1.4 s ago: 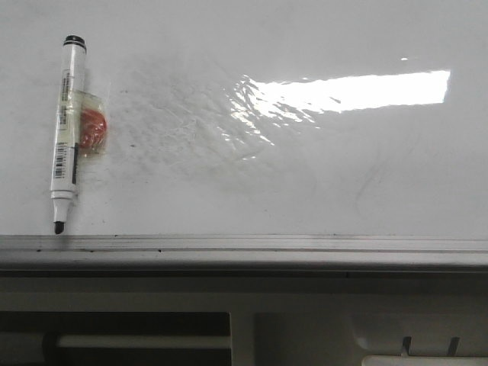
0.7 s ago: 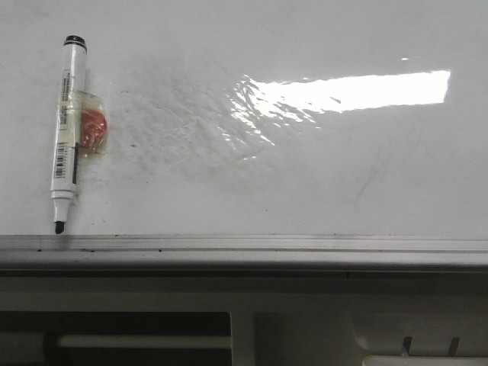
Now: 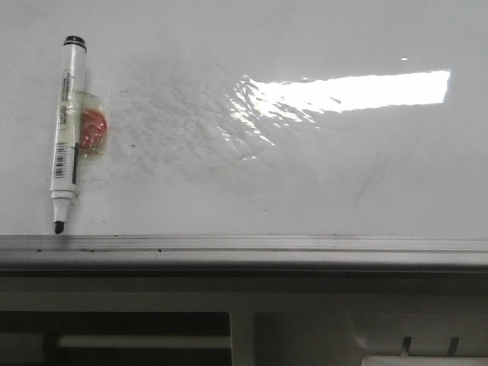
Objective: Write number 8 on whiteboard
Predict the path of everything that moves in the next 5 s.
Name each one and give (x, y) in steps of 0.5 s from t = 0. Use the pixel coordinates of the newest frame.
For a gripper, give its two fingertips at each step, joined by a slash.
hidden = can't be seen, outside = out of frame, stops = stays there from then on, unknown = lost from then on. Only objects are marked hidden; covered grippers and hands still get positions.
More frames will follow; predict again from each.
white marker with taped red magnet: (72, 131) (73, 131) (74, 131) (75, 131) (76, 131) (98, 138) (202, 170) (263, 149) (263, 145) (276, 124) (316, 3)
left gripper: outside outside outside outside (51, 156)/(14, 123) (108, 190)/(69, 112) (158, 272)/(142, 193) (206, 265)/(192, 191) (207, 253)/(192, 183) (217, 197)/(209, 133) outside
right gripper: outside outside outside outside outside outside outside (329, 159)/(358, 88) (217, 181)/(240, 149) (253, 162)/(267, 126) outside

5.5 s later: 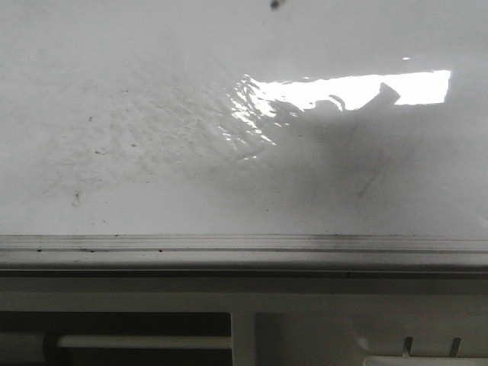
white marker with taped red magnet: (277, 3) (370, 10) (382, 29) (443, 72) (415, 65) (407, 18) hidden hidden (284, 58) (267, 59) (238, 61)
left gripper: outside outside outside outside outside outside outside outside (258, 183)/(235, 95) (251, 168)/(228, 83) (240, 146)/(216, 62)
right gripper: outside (412, 14)/(412, 2) (379, 29)/(385, 14) (440, 71)/(445, 52) (410, 68)/(417, 50) (410, 19)/(412, 9) outside outside (299, 78)/(286, 38) outside outside

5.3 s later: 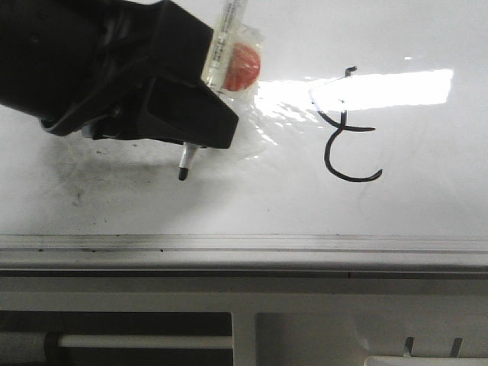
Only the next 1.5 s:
white marker with taped red magnet: (221, 63) (223, 91) (216, 94) (213, 96)
left gripper: (233, 133)/(209, 50) (241, 146)/(259, 67) (240, 137)/(259, 53) (232, 104)/(183, 81)

